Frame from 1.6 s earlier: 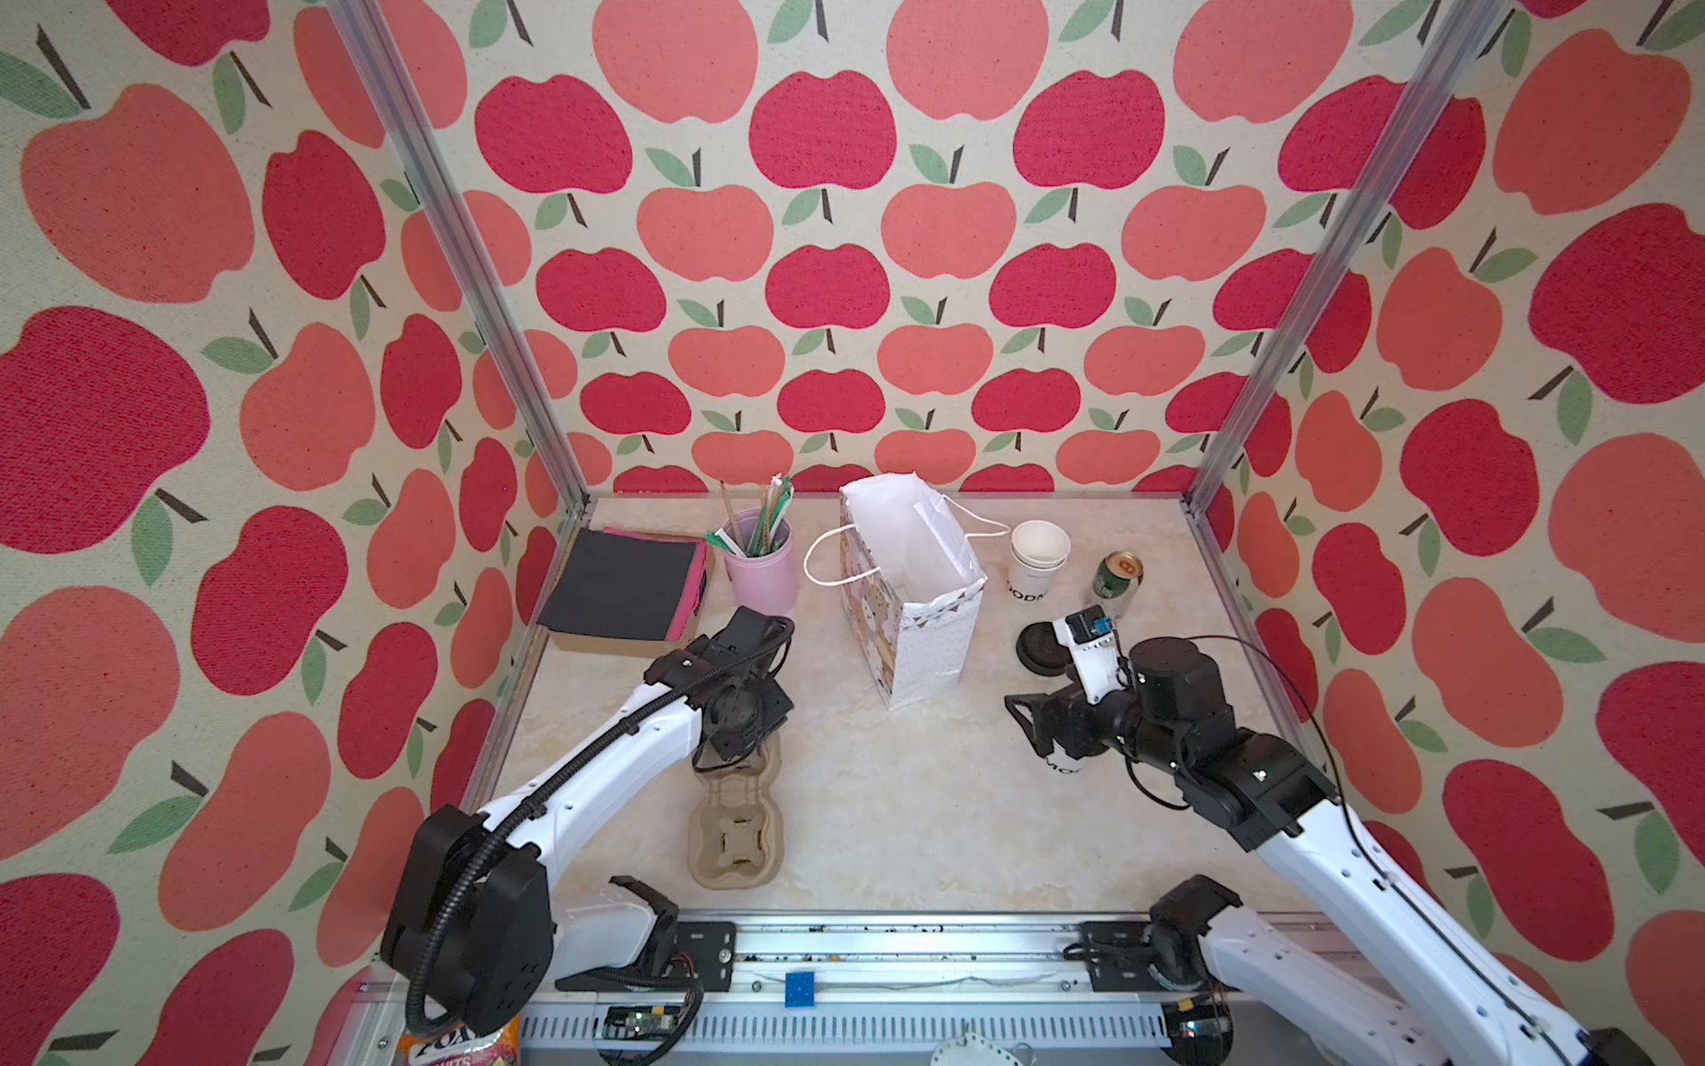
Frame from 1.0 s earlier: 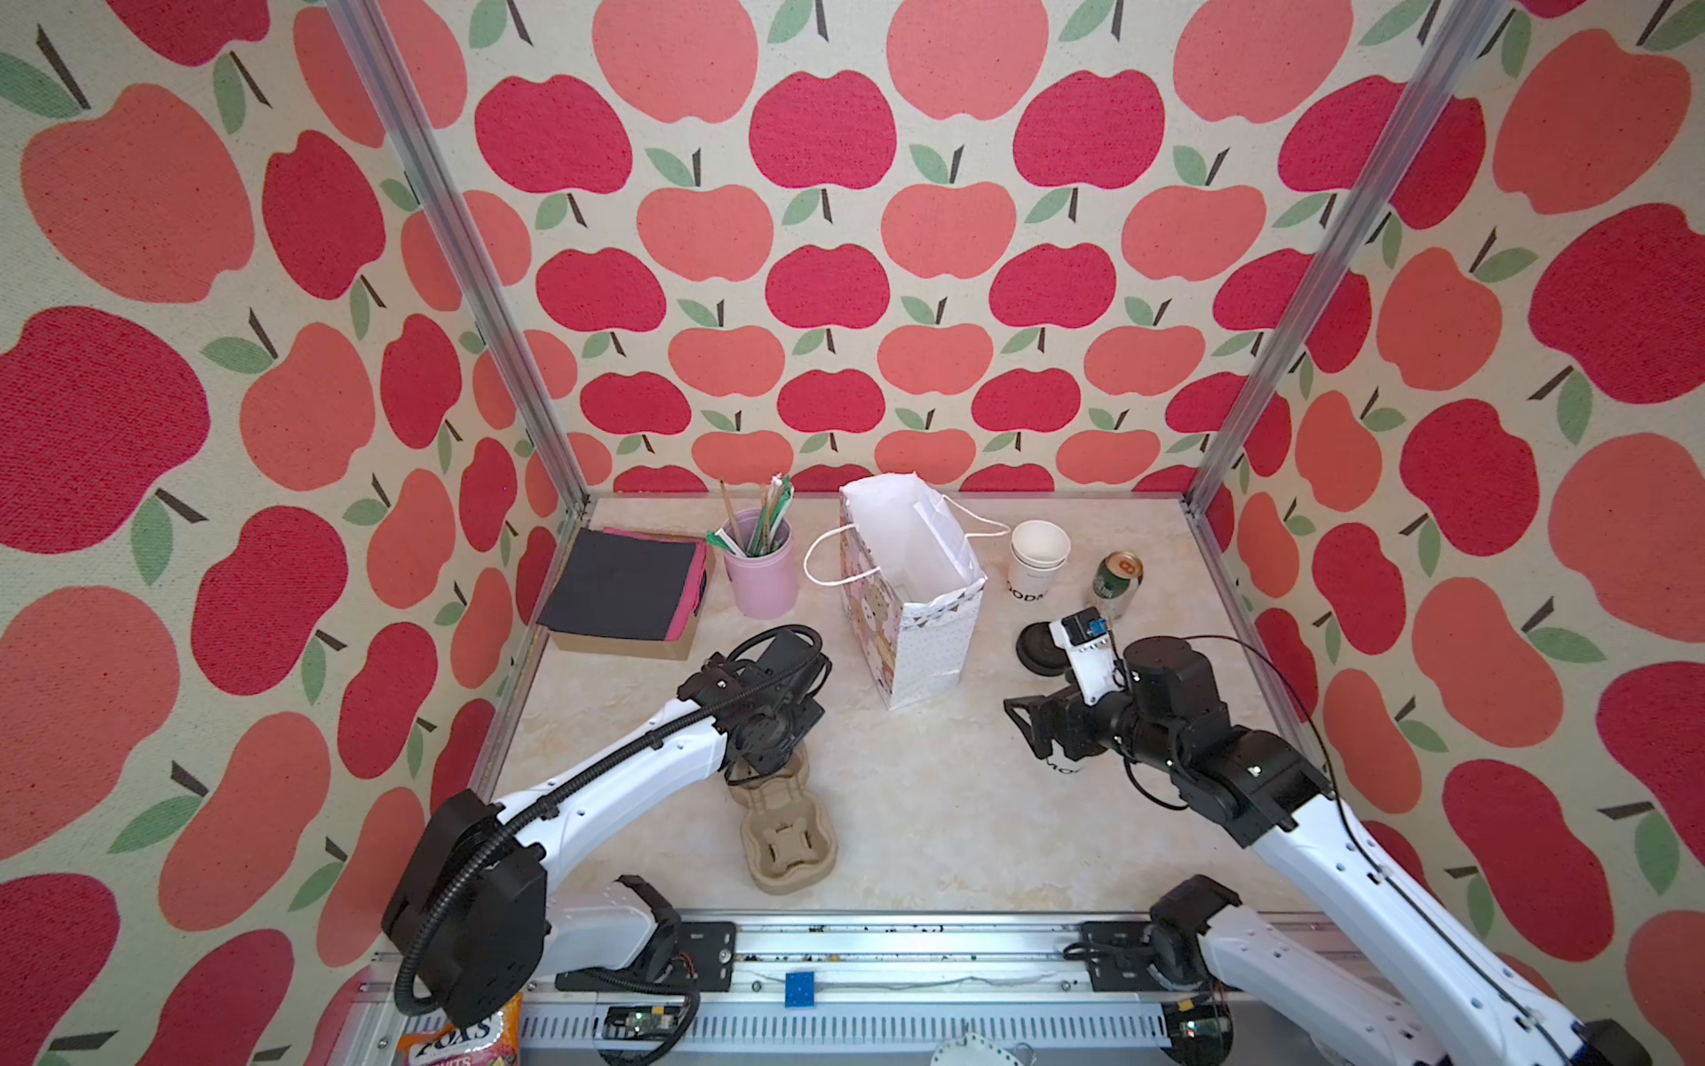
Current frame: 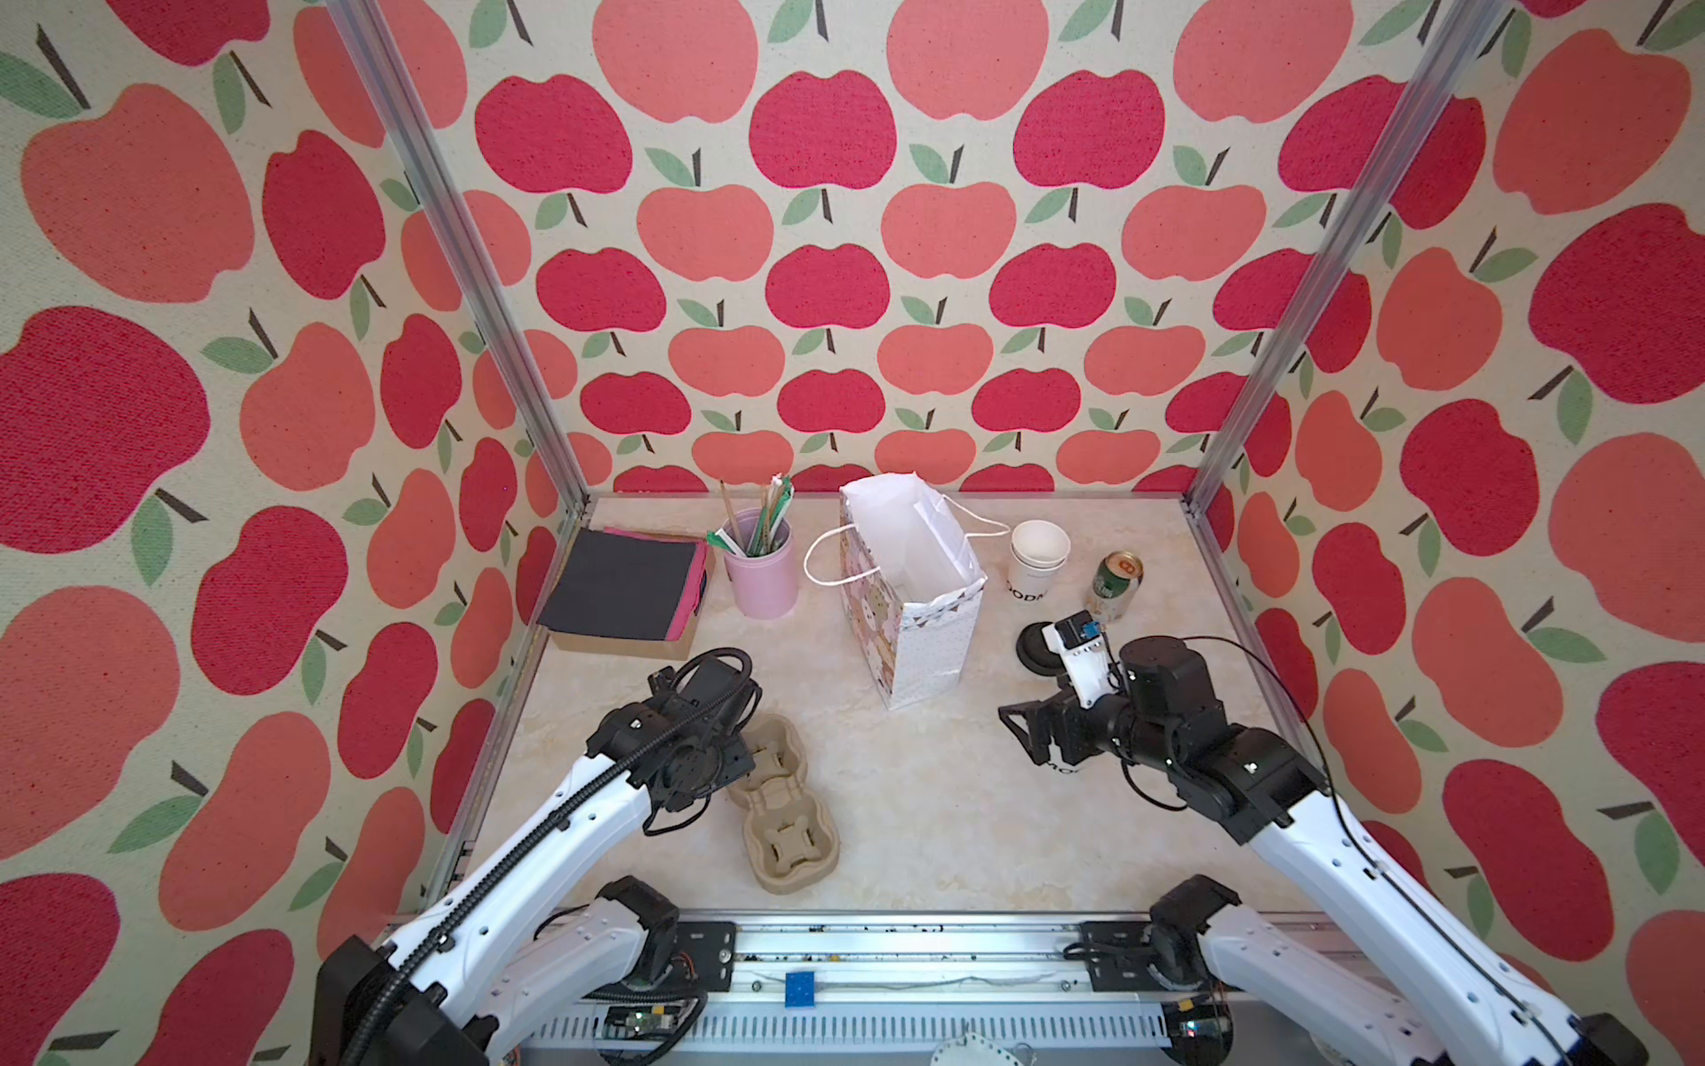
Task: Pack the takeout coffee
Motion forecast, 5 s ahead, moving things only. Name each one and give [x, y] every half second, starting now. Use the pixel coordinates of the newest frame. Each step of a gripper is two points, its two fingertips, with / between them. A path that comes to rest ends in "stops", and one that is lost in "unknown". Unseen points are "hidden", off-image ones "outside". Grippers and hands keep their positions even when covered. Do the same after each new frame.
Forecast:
brown pulp cup carrier: [778, 802] [805, 800] [831, 798] [880, 796] [951, 792] [975, 778] [995, 776] [1012, 771] stops
brown pulp cup carrier: [778, 807] [805, 805] [831, 803] [880, 801] [951, 797] [975, 784] [995, 781] [1012, 777] stops
left gripper: [733, 781]/[754, 762] [765, 778]/[786, 760] [798, 775]/[817, 758] [855, 770]/[874, 754] [935, 762]/[953, 746] [959, 749]/[978, 733] [980, 744]/[998, 728] [992, 741]/[1010, 725] [958, 747]/[971, 721] [914, 754]/[919, 717] [850, 792]/[865, 725]
right gripper: [999, 709]/[1036, 762] [1000, 709]/[1036, 762] [1001, 709]/[1036, 762] [1013, 707]/[1048, 763] [1037, 704]/[1072, 765] [1043, 704]/[1075, 767] [1046, 704]/[1078, 768] [1051, 704]/[1083, 765] [1036, 686]/[1068, 747] [1015, 664]/[1047, 725] [976, 559]/[1003, 604]

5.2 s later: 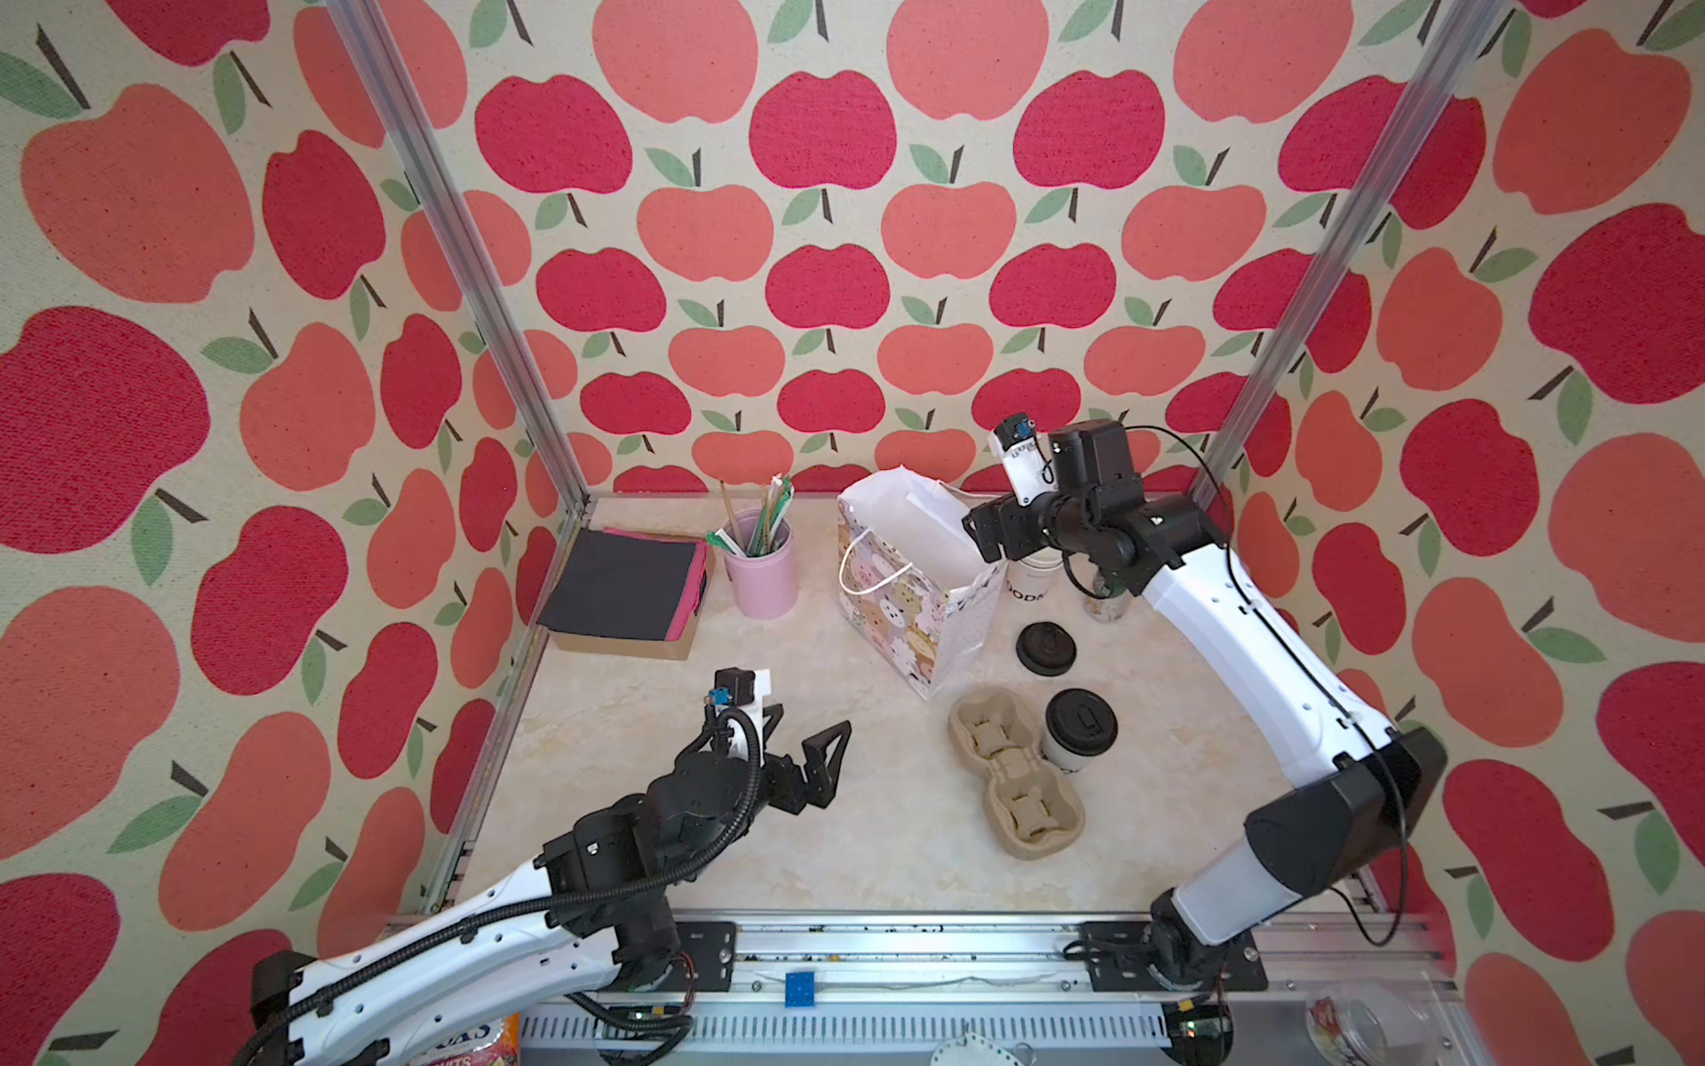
white patterned paper bag: [922, 578] [922, 578] [908, 567] [892, 567] [869, 625] [858, 678] [851, 692] [840, 701] [828, 709] stops
left gripper: [826, 802]/[850, 725] [794, 834]/[826, 752] [787, 827]/[818, 743] [767, 820]/[799, 731] [739, 790]/[770, 692] [725, 694]/[752, 614] [733, 624]/[761, 573] [743, 612]/[771, 578] [743, 623]/[760, 596] [742, 630]/[753, 609] [740, 632]/[749, 611]
right gripper: [964, 520]/[988, 560] [948, 520]/[970, 549] [940, 518]/[961, 552] [933, 529]/[956, 569] [911, 585]/[941, 628] [894, 627]/[926, 671] [887, 638]/[919, 682] [877, 647]/[909, 689] [863, 652]/[897, 693] [875, 662]/[911, 704] [925, 678]/[964, 726]

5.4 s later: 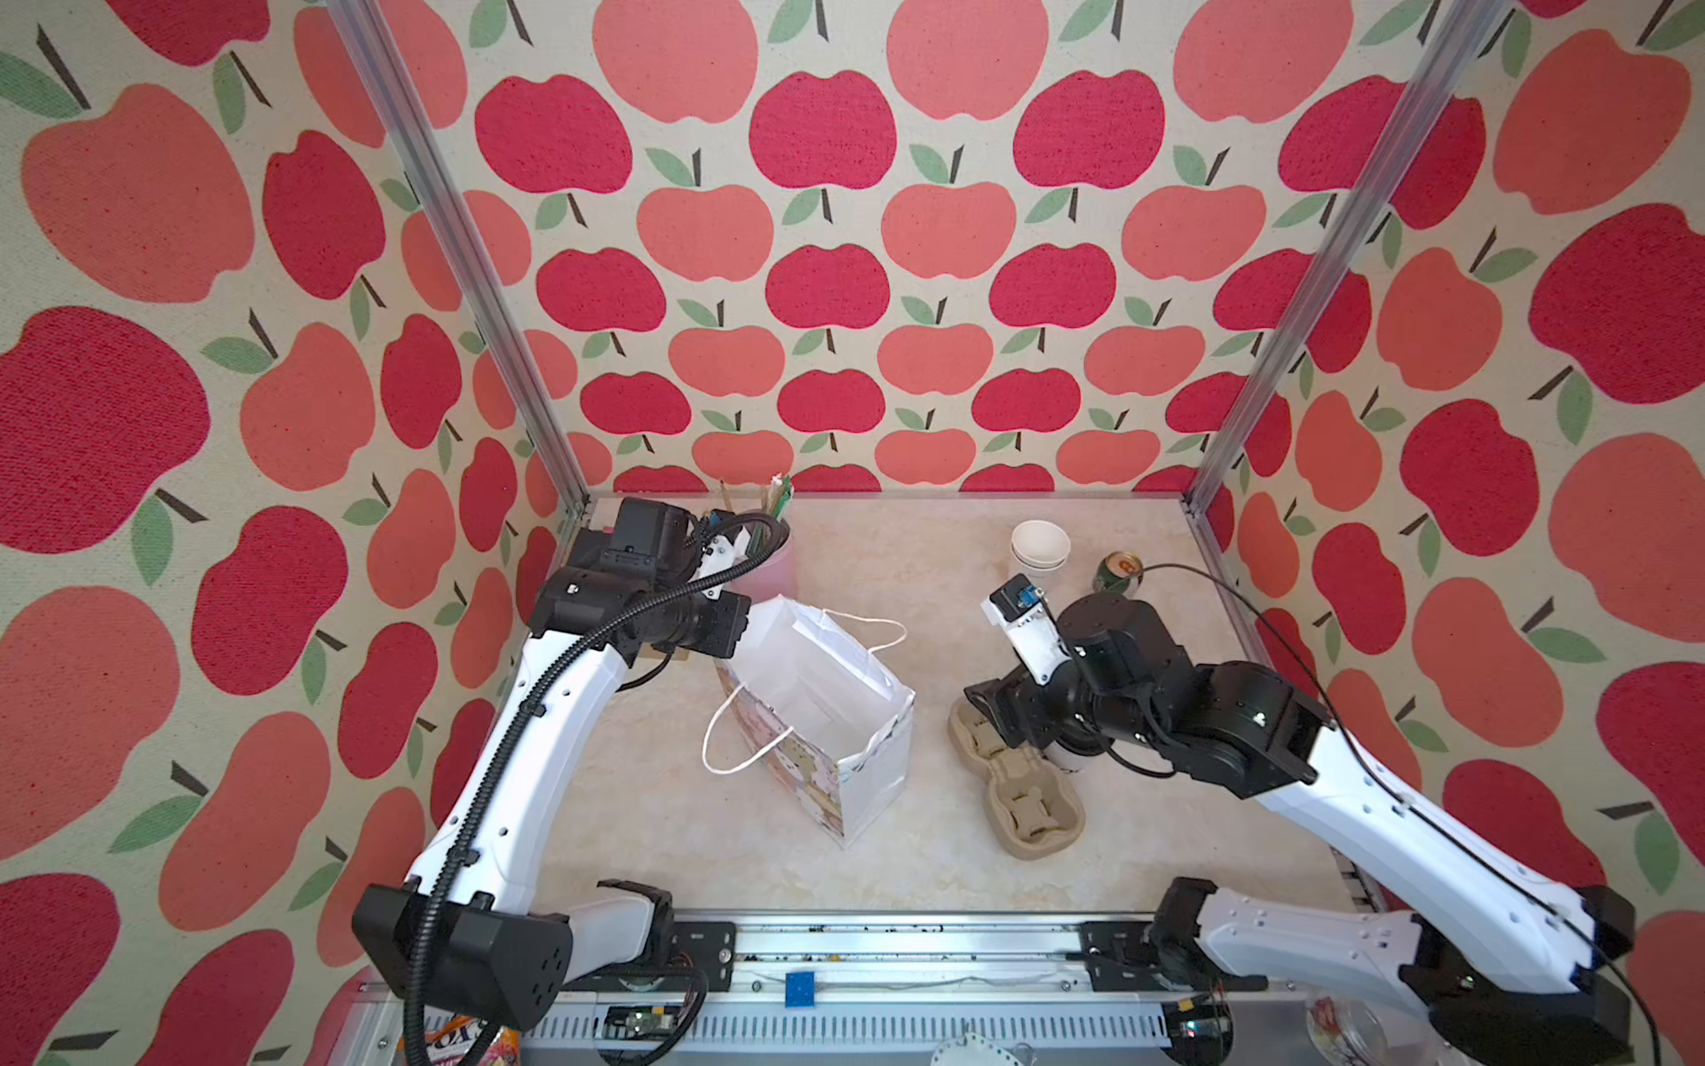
right gripper: [964, 690]/[1007, 744] [977, 715]/[1010, 758] [989, 739]/[1014, 772] [994, 749]/[1015, 778] stops

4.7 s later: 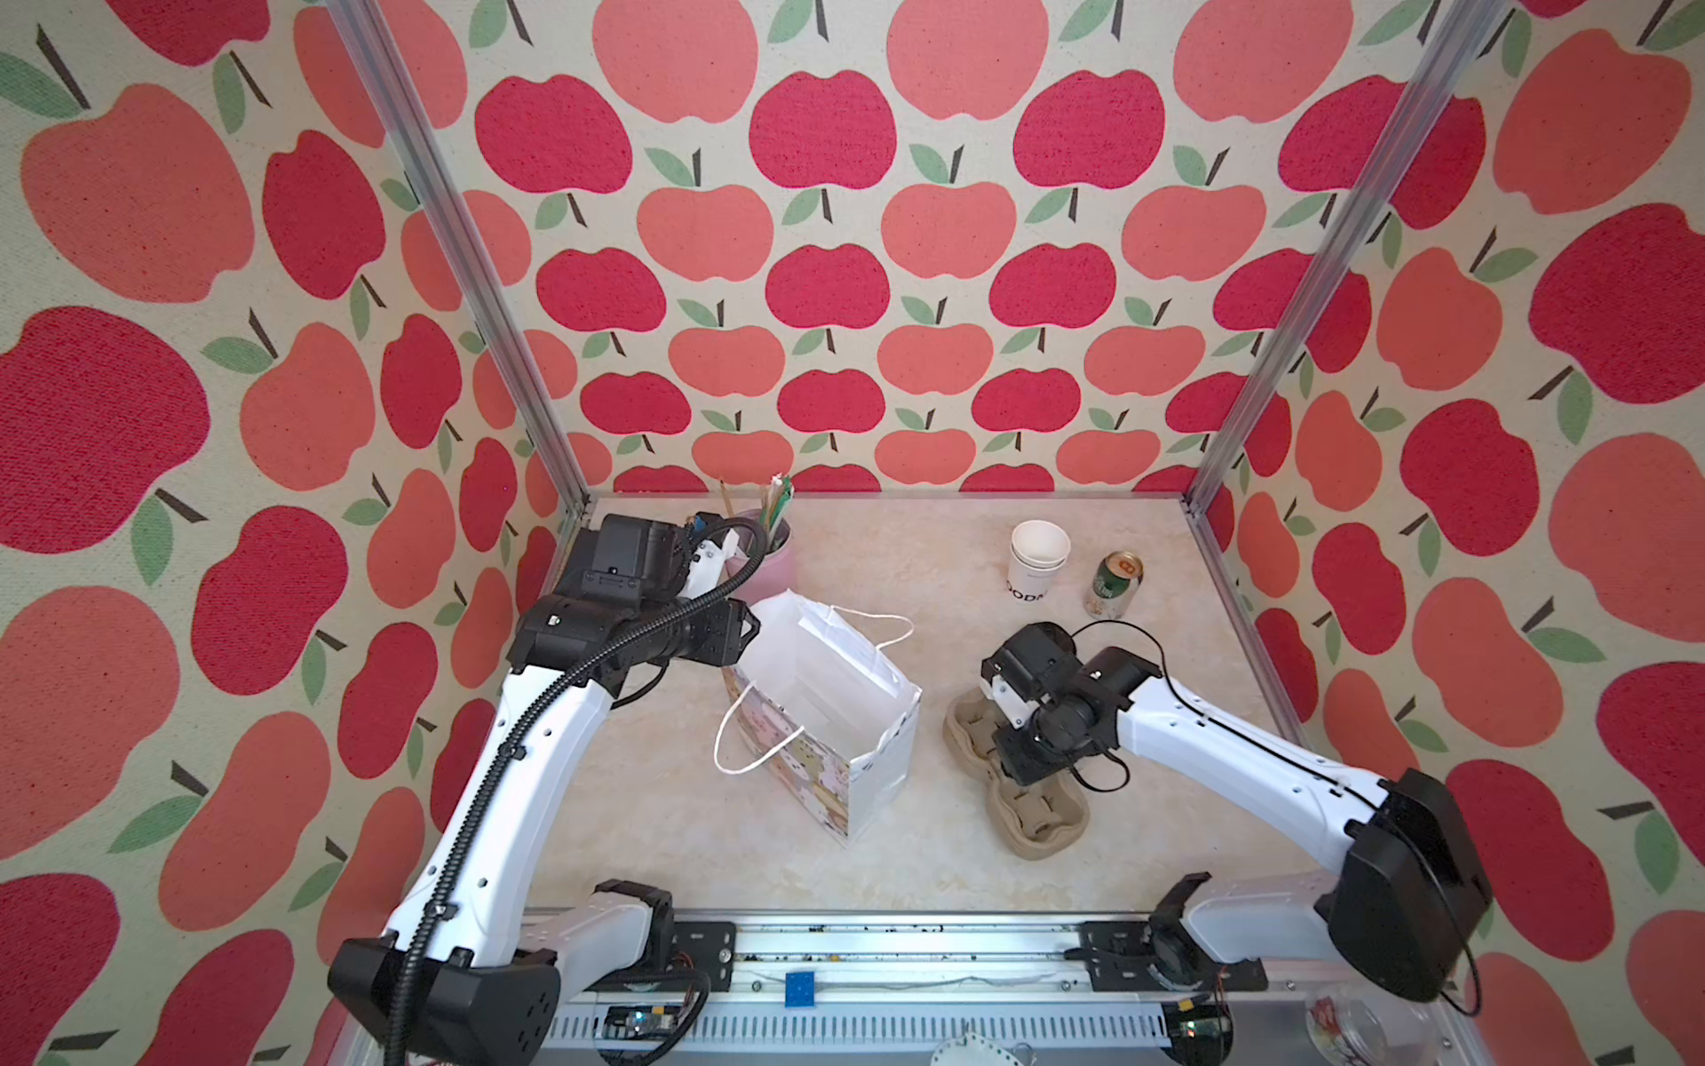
brown pulp cup carrier: [1018, 770] [1012, 778] [1012, 778] [1012, 778] [1012, 778] [1012, 778] [1014, 774] [999, 762] [991, 754] [988, 744] [980, 728]
brown pulp cup carrier: [1018, 776] [1012, 784] [1012, 784] [1012, 784] [1012, 784] [1012, 784] [1012, 782] [999, 773] [988, 768] [972, 776] [964, 781]
right gripper: [1002, 752]/[1020, 778] [994, 760]/[1012, 786] [991, 768]/[1012, 797] [986, 794]/[1012, 823] [978, 797]/[1004, 826] [983, 794]/[1010, 823] [991, 784]/[1014, 813] [986, 770]/[1007, 799] [972, 768]/[996, 797] [972, 760]/[996, 786] [967, 749]/[991, 776]

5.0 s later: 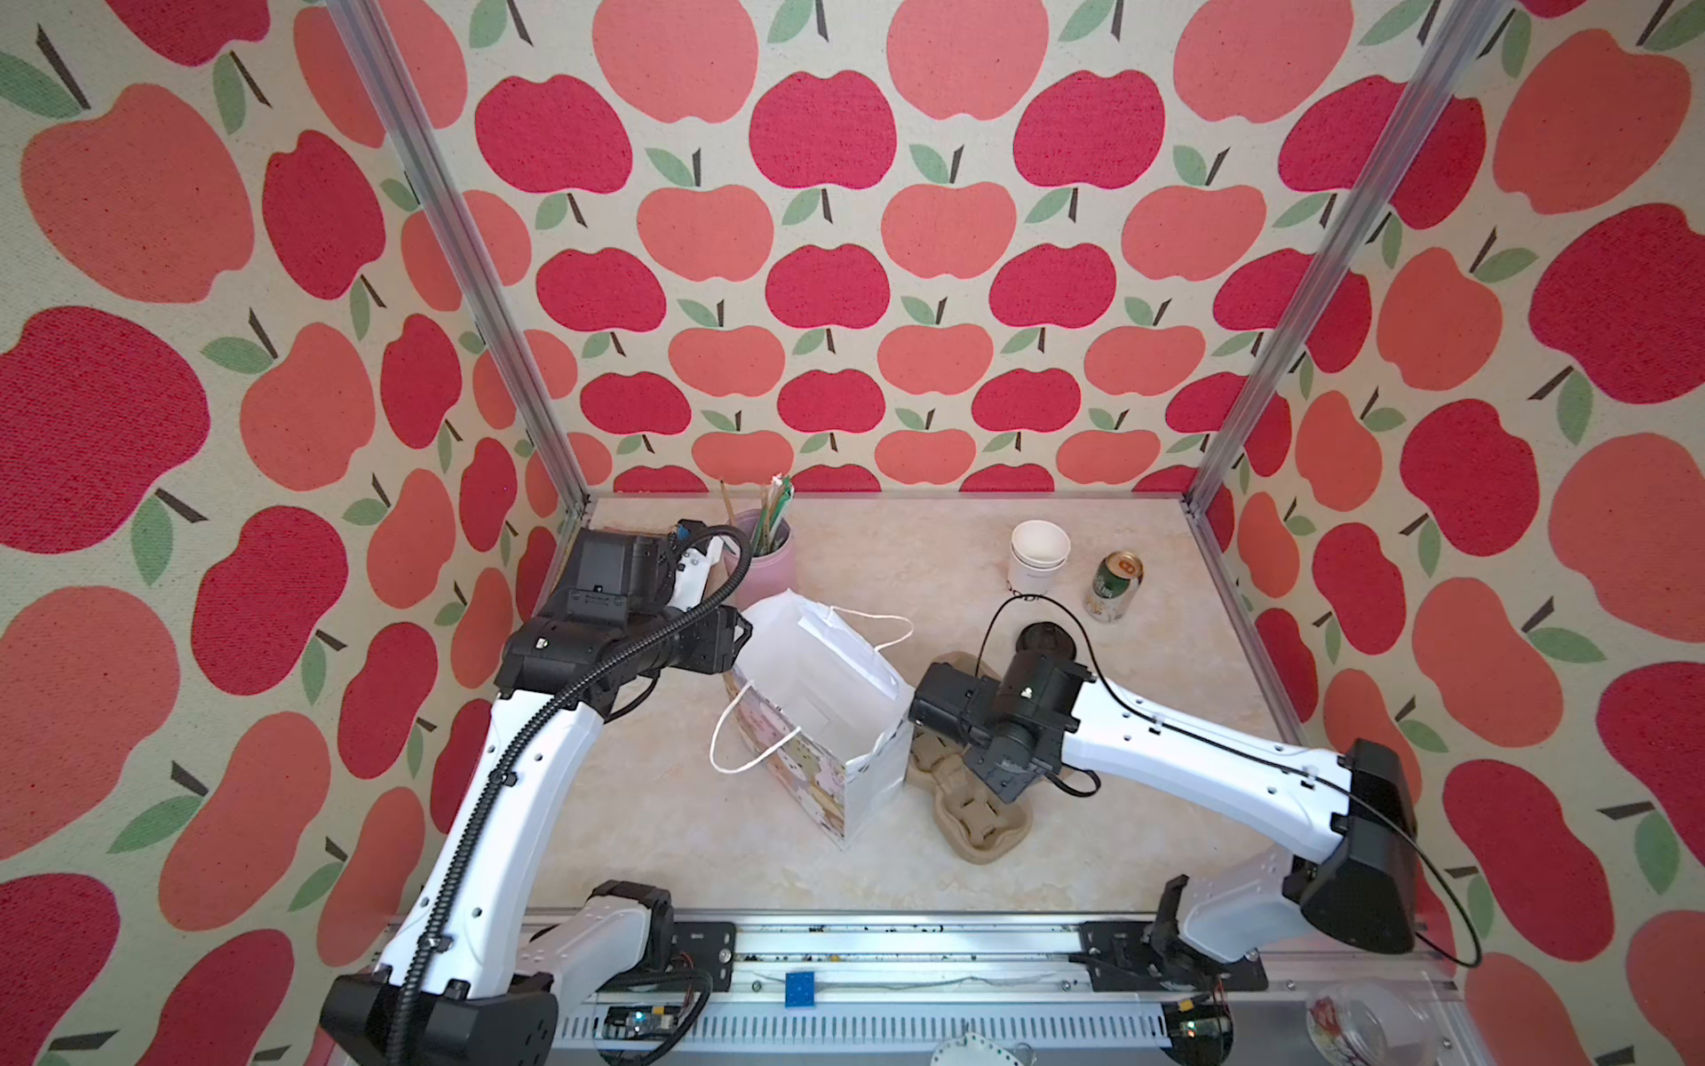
brown pulp cup carrier: [980, 728] [978, 717] [980, 698] [976, 696] [972, 694] [959, 710] [952, 740] [958, 742] [969, 739] stops
right gripper: [967, 749]/[991, 776] [959, 738]/[983, 765] [959, 722]/[983, 752] [958, 725]/[982, 754] [957, 728]/[981, 756] [948, 744]/[972, 770] [934, 770]/[958, 795] [947, 763]/[970, 790] [962, 747]/[984, 773] [960, 739]/[982, 765] [955, 733]/[977, 760]

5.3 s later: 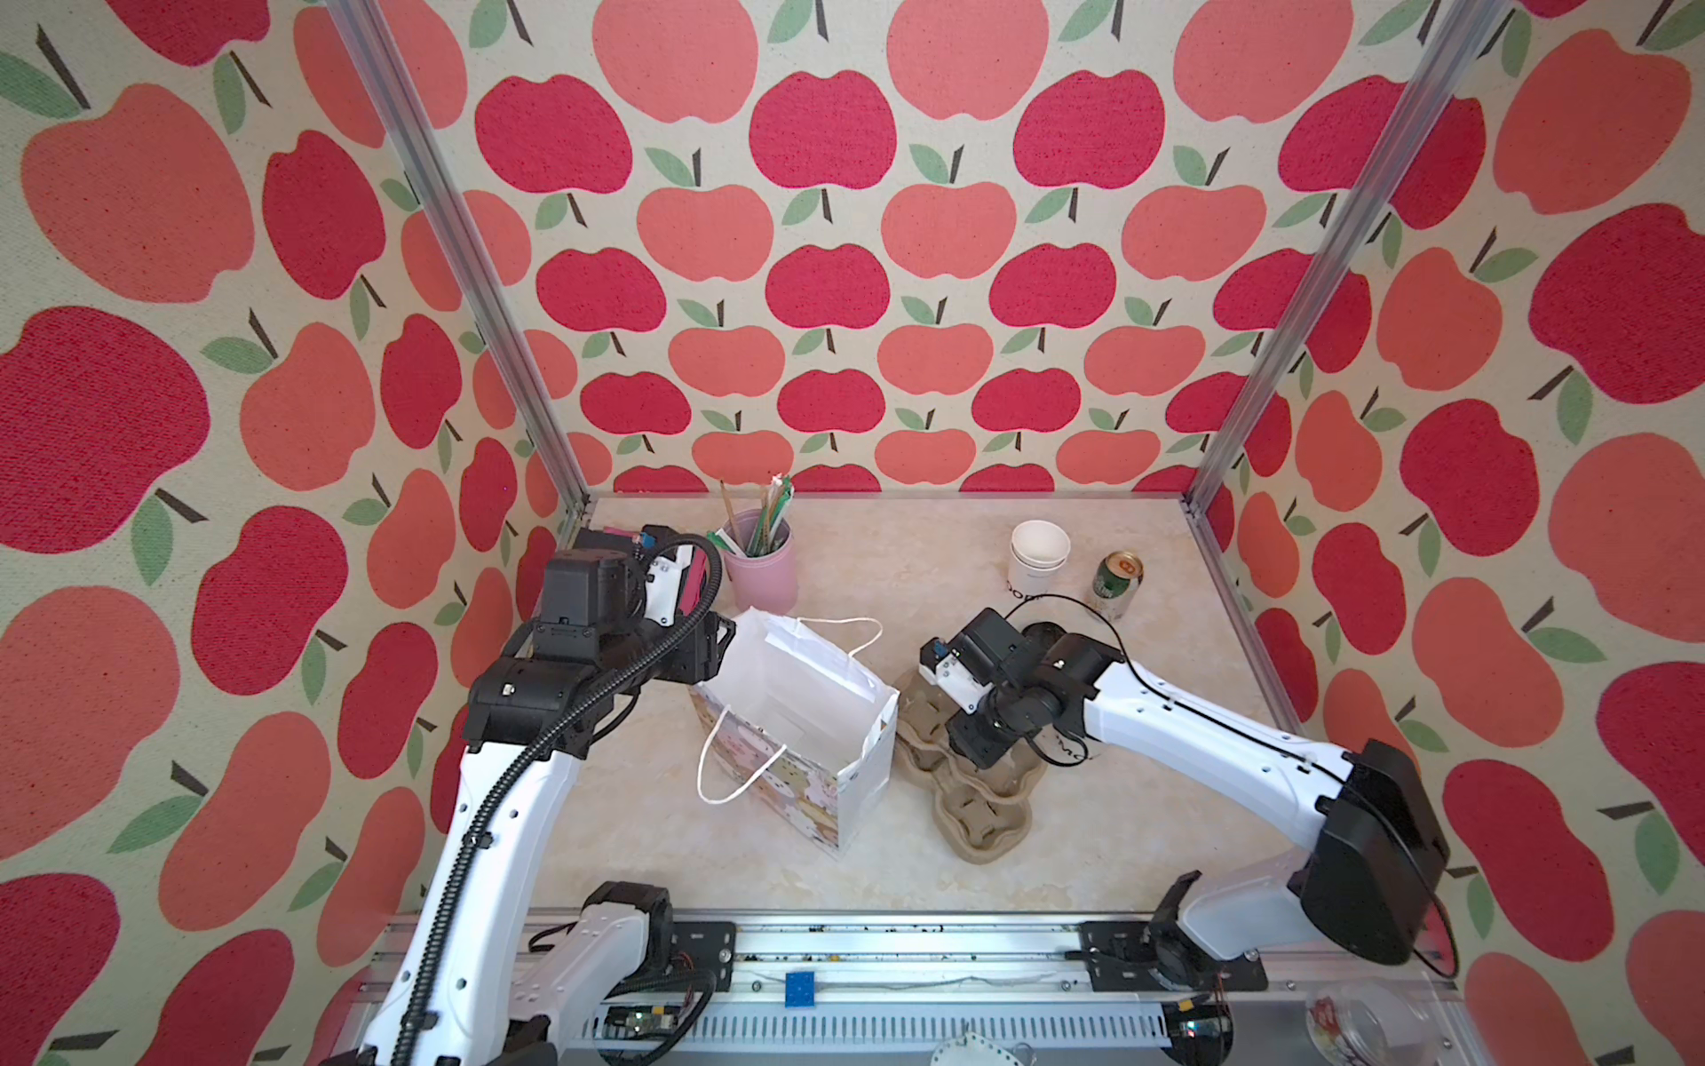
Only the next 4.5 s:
brown pulp cup carrier: [970, 730] [974, 722] [978, 714] [993, 676] [967, 643] [895, 619] [832, 600] [805, 601] [791, 629] [789, 646]
right gripper: [954, 730]/[975, 757] [962, 722]/[984, 750] [970, 714]/[994, 744] [981, 683]/[1011, 719] [957, 653]/[994, 693] [889, 629]/[929, 668] [827, 611]/[870, 649] [795, 613]/[837, 651] [778, 637]/[821, 674] [774, 654]/[817, 689]

